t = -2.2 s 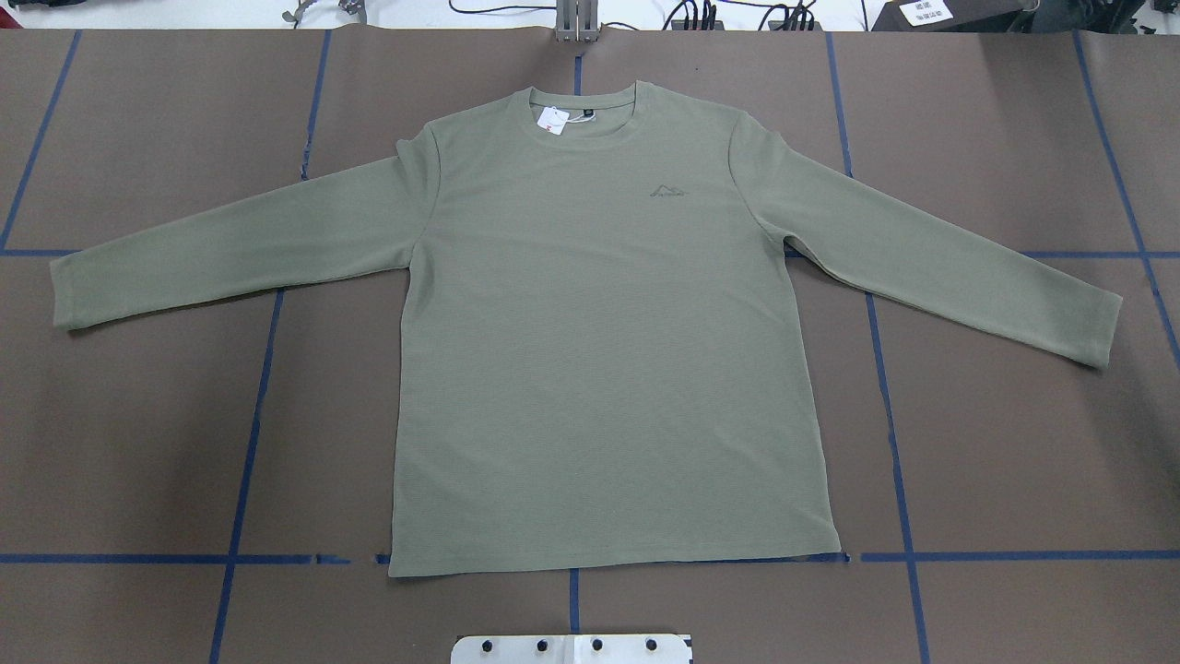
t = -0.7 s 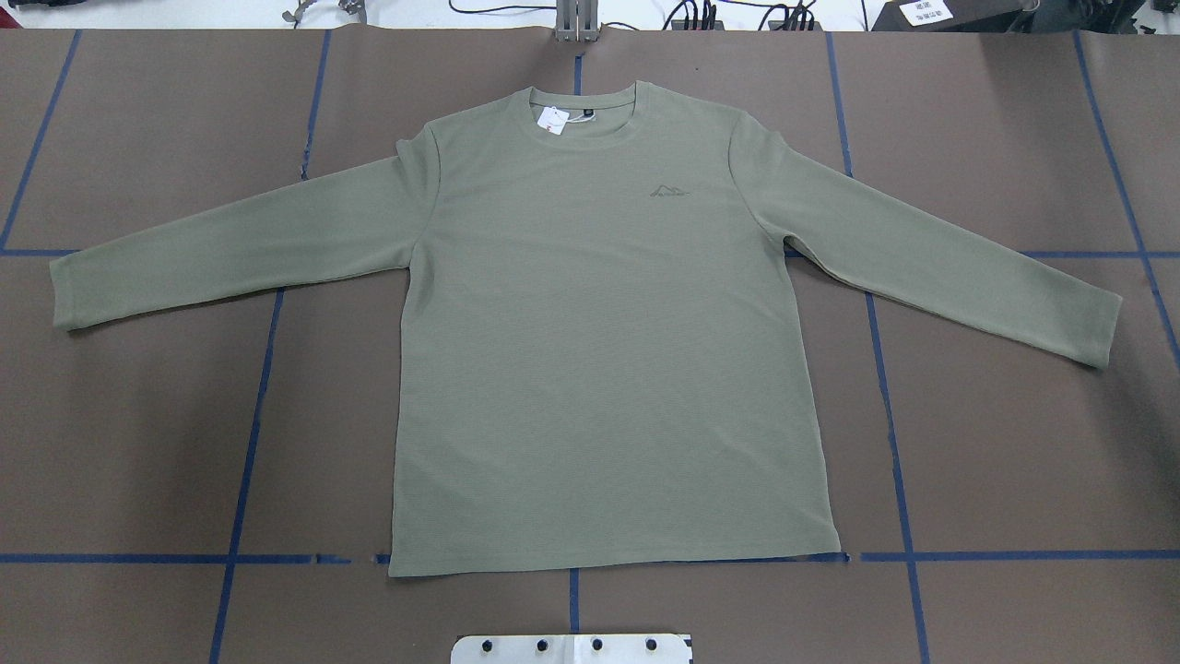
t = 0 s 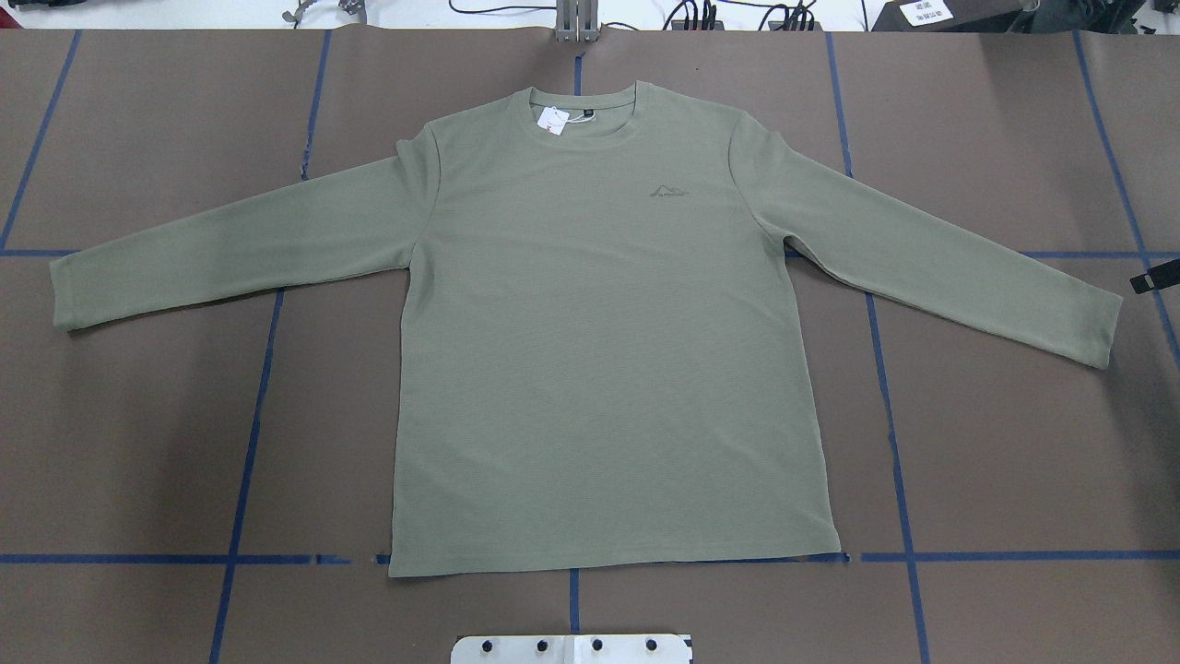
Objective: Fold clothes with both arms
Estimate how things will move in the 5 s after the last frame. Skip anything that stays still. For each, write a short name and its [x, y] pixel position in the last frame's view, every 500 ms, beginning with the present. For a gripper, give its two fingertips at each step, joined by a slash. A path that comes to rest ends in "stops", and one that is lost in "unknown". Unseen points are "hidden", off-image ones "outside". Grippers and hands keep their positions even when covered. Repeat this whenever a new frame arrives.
green long-sleeve shirt: [594, 326] [594, 326] [594, 326] [594, 326] [594, 326] [594, 326] [589, 326] [581, 325] [571, 325] [559, 327] [549, 328]
robot's right gripper: [1127, 297]/[1178, 282] [1091, 317]/[1141, 300] [1084, 325]/[1134, 307] [1083, 329]/[1132, 312] [1089, 331]/[1117, 321] [1099, 326]/[1102, 324] [1086, 313]/[1088, 312] [1028, 258]/[1030, 258] [889, 170]/[891, 169] [732, 130]/[734, 130] [551, 136]/[553, 135]

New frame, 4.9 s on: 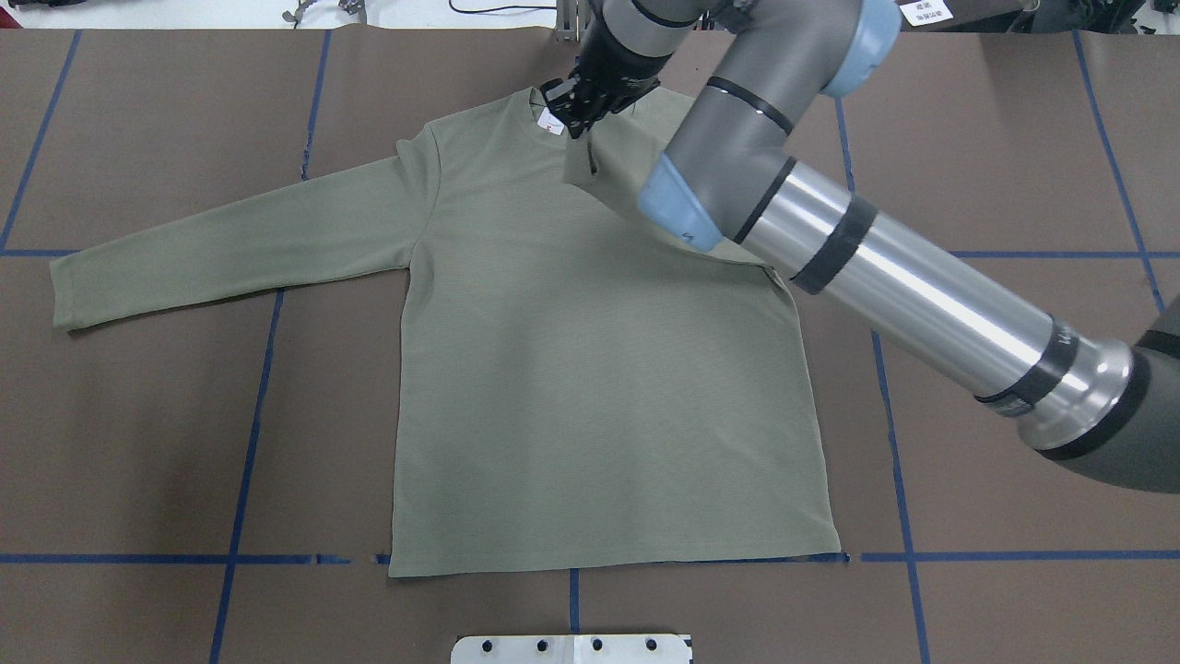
robot's left gripper: outside outside outside outside outside outside outside outside/[20, 270] outside/[66, 278] [21, 279]/[87, 267] [18, 284]/[84, 272]
robot's right gripper: [572, 133]/[574, 132] [466, 189]/[468, 188] [418, 228]/[420, 226] [415, 228]/[422, 225] [338, 250]/[382, 236] [371, 236]/[448, 219] [573, 197]/[650, 189] [761, 190]/[837, 178] [881, 205]/[954, 187] [903, 200]/[975, 183] [903, 199]/[975, 183]

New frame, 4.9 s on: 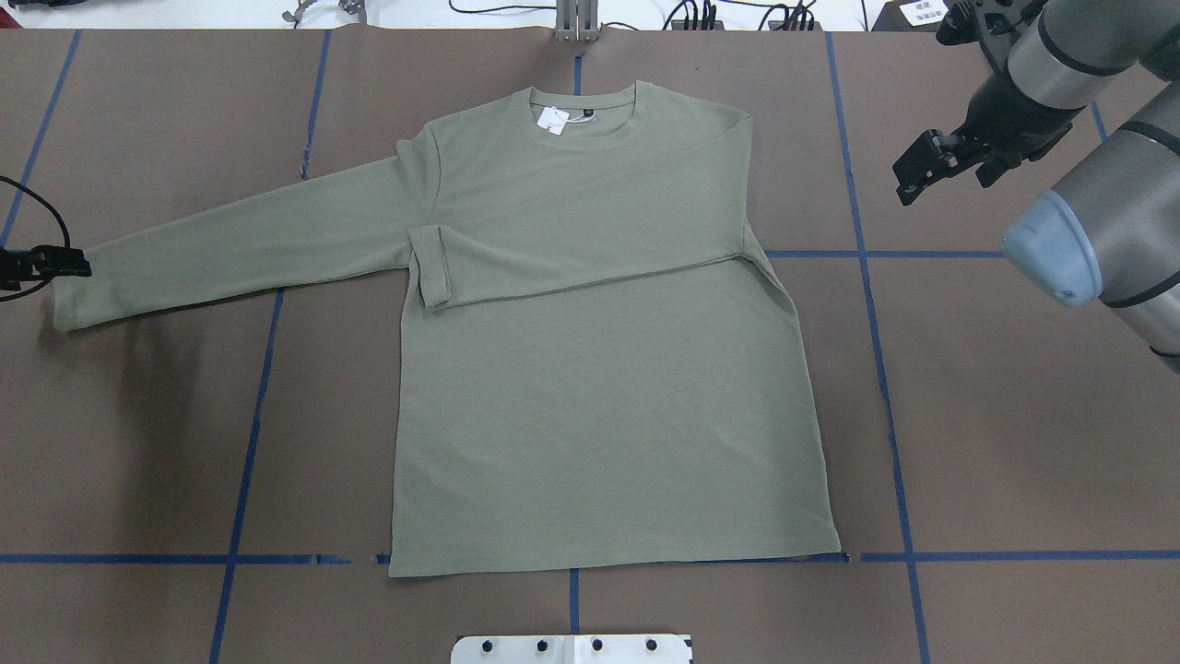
green long-sleeve shirt: [548, 330] [548, 330] [548, 330] [548, 330] [548, 330] [548, 330] [548, 330] [553, 330] [569, 330] [585, 332] [602, 338]
robot's left gripper: [19, 283]/[85, 271] [15, 289]/[81, 276] [21, 290]/[82, 279] [28, 291]/[81, 281] [34, 294]/[86, 285] [53, 291]/[77, 287] [65, 289]/[68, 288] [101, 267]/[103, 267] [211, 181]/[213, 181] [364, 124]/[366, 123] [577, 137]/[579, 136]
robot's right gripper: [903, 199]/[976, 182] [902, 200]/[975, 183] [902, 199]/[975, 183] [904, 196]/[977, 180] [908, 192]/[981, 177] [913, 187]/[986, 172] [918, 183]/[992, 170] [940, 197]/[1014, 184] [976, 219]/[1051, 208] [1023, 228]/[1099, 214] [1031, 231]/[1107, 218]

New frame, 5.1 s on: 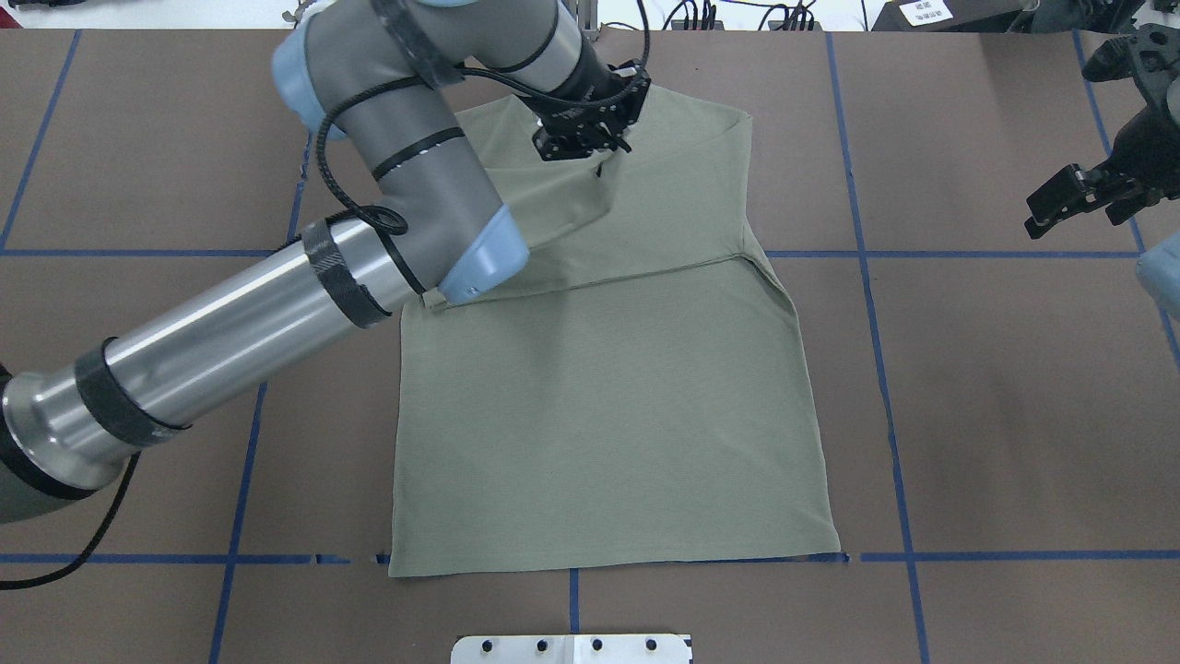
robot's left gripper: [608, 146]/[611, 145] [722, 219]/[724, 218] [727, 235]/[730, 233] [761, 293]/[770, 287] [724, 322]/[786, 288] [643, 298]/[709, 268] [515, 308]/[586, 291] [434, 324]/[511, 313] stops
robot's right gripper: [1032, 232]/[1108, 219] [1035, 238]/[1110, 226] [1035, 238]/[1110, 226] [1030, 232]/[1105, 219] [1022, 222]/[1097, 209] [992, 237]/[1068, 225] [883, 323]/[958, 320] [819, 453]/[891, 453] [796, 519]/[868, 517] [799, 535]/[870, 533] [799, 539]/[868, 537]

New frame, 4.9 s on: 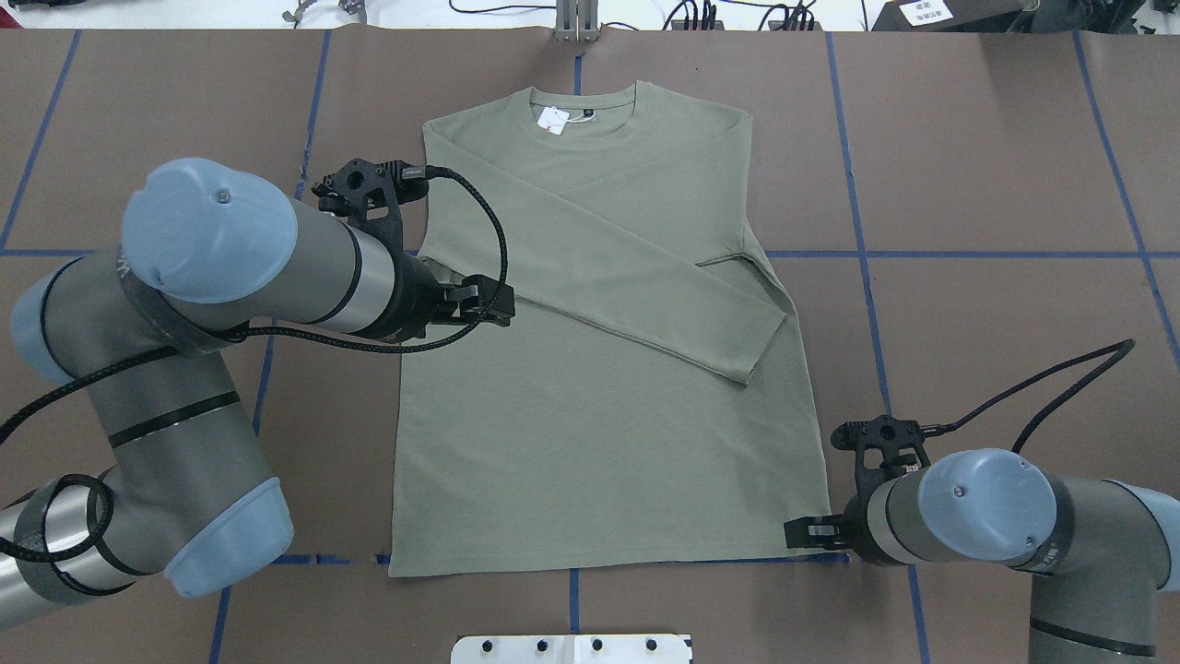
robot's left gripper: [427, 326]/[504, 316] [427, 325]/[504, 314] [427, 324]/[504, 314] [412, 336]/[488, 325] [401, 457]/[474, 444] [401, 562]/[473, 545] [392, 566]/[459, 549] [388, 545]/[449, 529] [392, 547]/[445, 533] [392, 552]/[442, 539] [412, 550]/[422, 547]
robot's right gripper: [799, 539]/[868, 537] [803, 540]/[861, 538] [819, 539]/[838, 539] [818, 539]/[822, 539] [810, 536]/[814, 535] [799, 535]/[804, 535] stops

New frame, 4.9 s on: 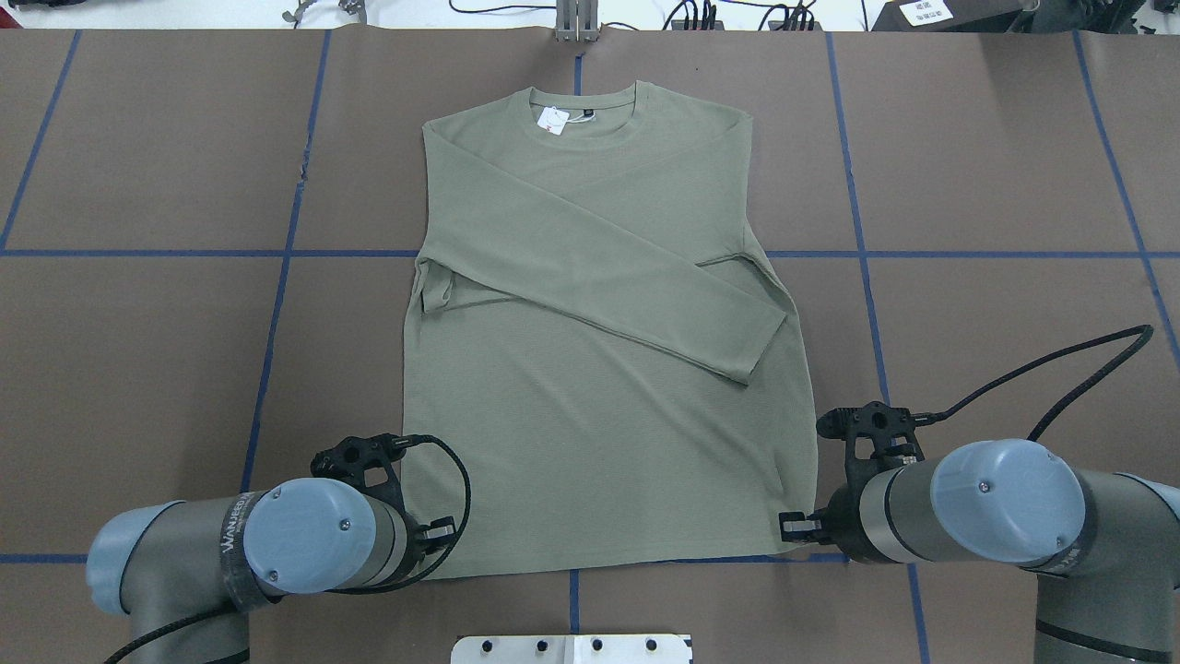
green long-sleeve shirt: [603, 339] [603, 341] [599, 358] [594, 378] [589, 401] [588, 343] [585, 316] [582, 302] [579, 289] [579, 283] [579, 277]
robot's left gripper: [408, 551]/[426, 546] [416, 550]/[418, 550] [390, 565]/[392, 565] [357, 646]/[359, 645] [349, 614]/[351, 613] [340, 445]/[342, 445] [351, 349]/[353, 349] [340, 243]/[341, 243] [359, 222]/[360, 222] [369, 207]/[370, 207] [368, 190]/[369, 190]
robot's right gripper: [800, 531]/[804, 531] [799, 528]/[804, 528] [811, 540]/[816, 540] [839, 609]/[843, 609] [836, 556]/[840, 556] [802, 380]/[806, 381] [779, 263]/[783, 265] [758, 184]/[762, 185] [747, 170]/[750, 172] stops

